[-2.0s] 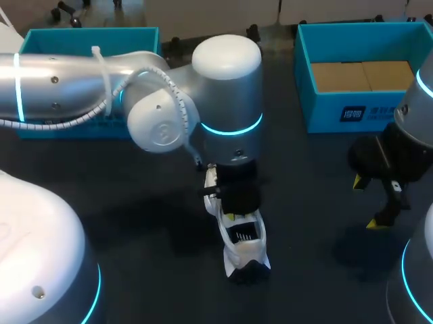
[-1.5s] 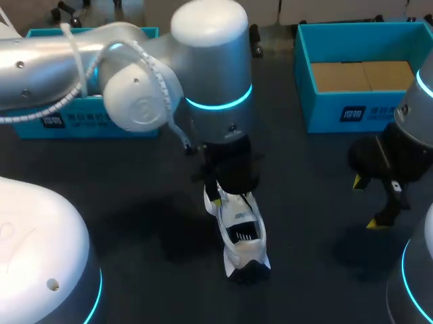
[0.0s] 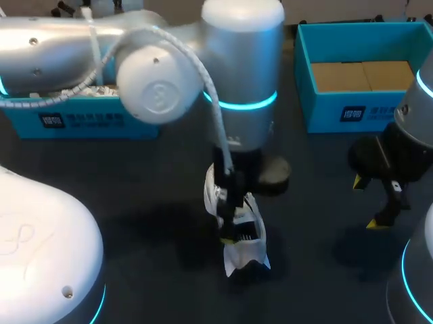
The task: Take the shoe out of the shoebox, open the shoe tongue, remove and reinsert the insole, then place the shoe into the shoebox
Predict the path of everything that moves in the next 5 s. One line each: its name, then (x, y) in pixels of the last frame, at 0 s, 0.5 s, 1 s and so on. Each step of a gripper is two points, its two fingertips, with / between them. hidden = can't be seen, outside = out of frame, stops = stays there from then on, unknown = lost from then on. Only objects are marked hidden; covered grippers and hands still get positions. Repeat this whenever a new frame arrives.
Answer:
beige and white sneaker: (236, 225) (236, 225) (236, 225) (236, 225) (236, 225) (239, 218) (237, 200) (230, 153) (210, 115) (197, 89) (170, 44)
robot's left gripper: (237, 207)/(228, 240) (239, 225)/(250, 258) (241, 234)/(249, 268) (248, 245)/(256, 281) (247, 252)/(256, 285) (249, 262)/(251, 270) (248, 248)/(249, 254) (232, 193)/(233, 198) (205, 139)/(205, 143) (203, 132)/(204, 137) (164, 69)/(163, 74)

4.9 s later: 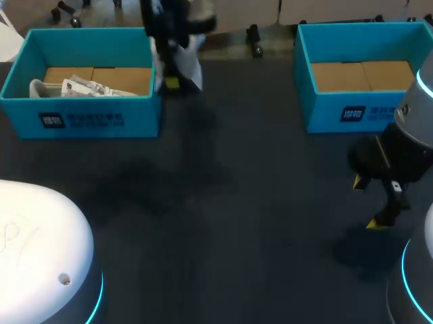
beige and white sneaker: (177, 49) (142, 25) (112, 5) (99, 1) (89, 1) (76, 1) (69, 1) (71, 1) (73, 1) stops
robot's left gripper: (173, 80)/(173, 85) (132, 40)/(132, 44) (97, 13)/(95, 16) (91, 7)/(89, 11) outside/(75, 2) outside/(44, 2) outside outside outside stops

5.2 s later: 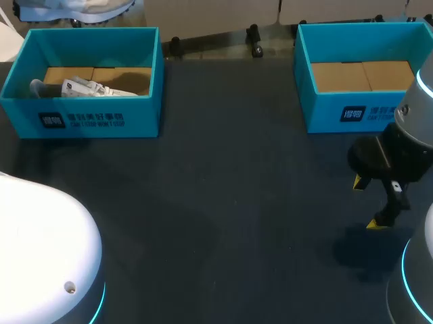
beige and white sneaker: (75, 2) (73, 4) (74, 20) (71, 37) (72, 43) (76, 36) (80, 32) (83, 36) (88, 46) (88, 58) (95, 60)
robot's left gripper: outside outside (16, 15)/(9, 13) (14, 36)/(8, 35) (17, 40)/(11, 39) (21, 32)/(15, 31) (28, 30)/(22, 29) (31, 34)/(25, 33) (36, 44)/(30, 43) (37, 57)/(32, 56) (44, 56)/(39, 55)

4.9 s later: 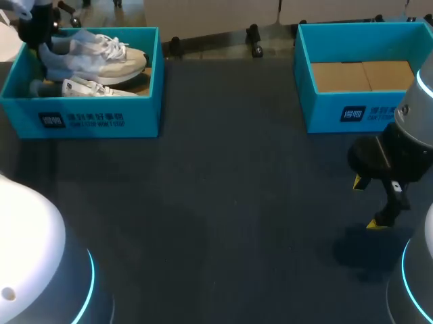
beige and white sneaker: (94, 59) (97, 63) (99, 66) stops
robot's left gripper: (43, 57)/(38, 56) (49, 58)/(43, 56) (50, 63)/(45, 62) (54, 67)/(48, 66) (63, 68)/(42, 65) (63, 54)/(34, 51) (57, 43)/(26, 40) (44, 47)/(12, 44) (37, 55)/(4, 50) (35, 58)/(3, 53) (34, 72)/(2, 68)

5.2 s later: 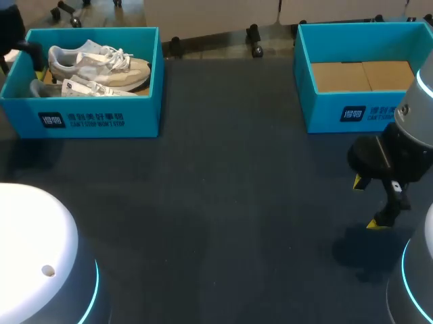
white sneaker with black logo: (87, 102) (87, 102) (87, 102) (87, 102) (87, 102) (88, 102) (88, 99) (84, 88) (81, 77) (74, 68) (63, 58)
robot's left gripper: (39, 78)/(7, 73) (46, 90)/(16, 86) (48, 94)/(22, 91) (49, 100)/(26, 99) (48, 106)/(28, 104) (43, 109)/(31, 107) (42, 106)/(34, 106) (35, 90)/(28, 90) (29, 77)/(22, 77) (28, 70)/(21, 70) (10, 50)/(2, 50)

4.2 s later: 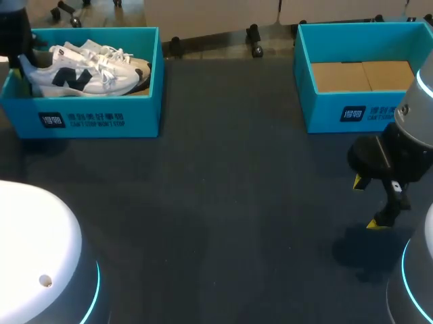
white sneaker with black logo: (80, 74) (70, 64) (59, 54) (53, 54) (66, 94) (86, 118) (108, 138) (130, 157) (161, 179) (188, 196) (208, 207)
robot's left gripper: (30, 76)/(23, 76) (23, 63)/(16, 63) (1, 45)/outside outside outside (11, 122)/(1, 121) (10, 123)/(0, 122) (53, 154)/(43, 153) (100, 180)/(90, 179) (108, 188)/(99, 188) (138, 205)/(129, 206)

